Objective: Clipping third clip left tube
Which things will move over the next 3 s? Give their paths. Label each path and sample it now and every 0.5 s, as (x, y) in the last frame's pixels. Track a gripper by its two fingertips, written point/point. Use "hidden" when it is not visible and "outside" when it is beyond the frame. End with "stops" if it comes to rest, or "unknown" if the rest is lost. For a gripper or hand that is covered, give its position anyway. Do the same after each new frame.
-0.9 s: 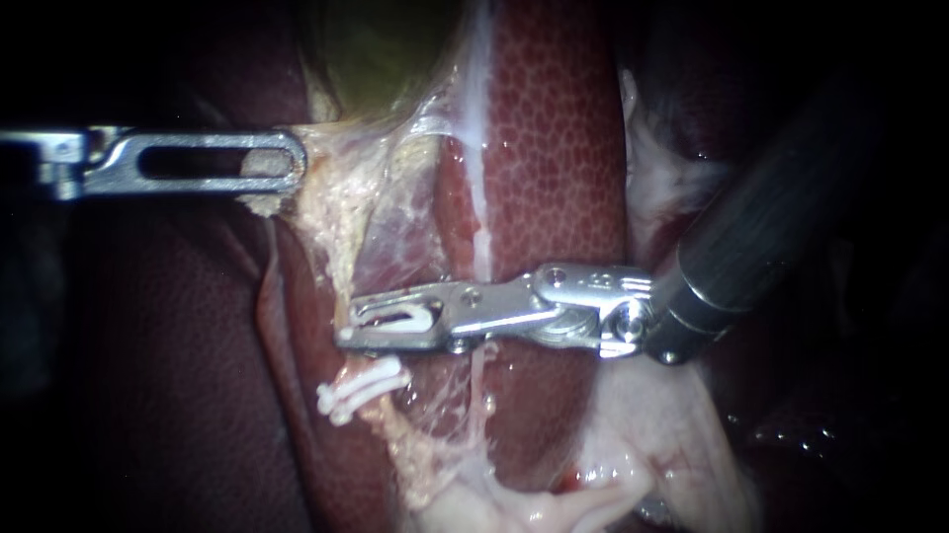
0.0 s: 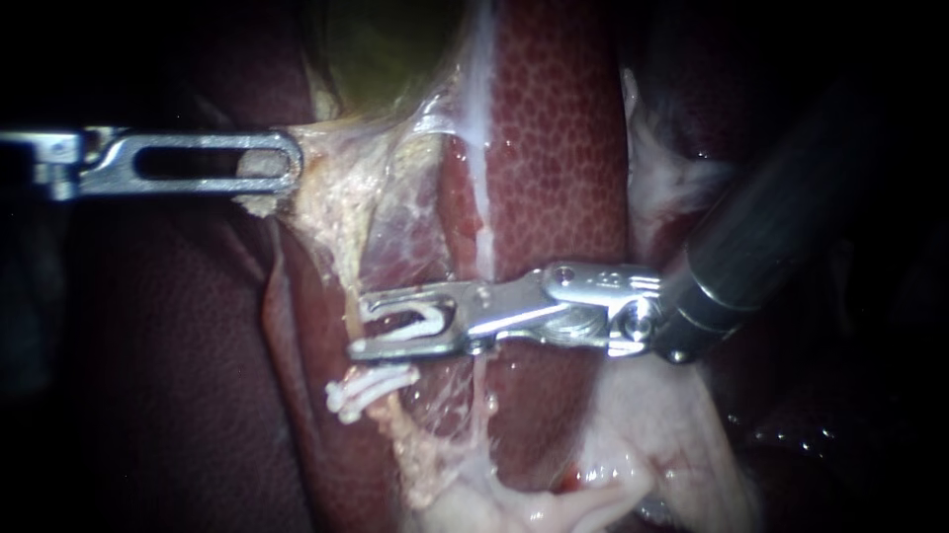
white surgical clip: (400, 323) (409, 315) (394, 317) (384, 339) (376, 334) (367, 330) (360, 326)
right gripper: (357, 299)/(348, 352) (363, 281)/(360, 352) (353, 281)/(342, 357) (335, 303)/(340, 381) (325, 311)/(329, 368) (315, 318)/(318, 355) (307, 324)/(310, 345)

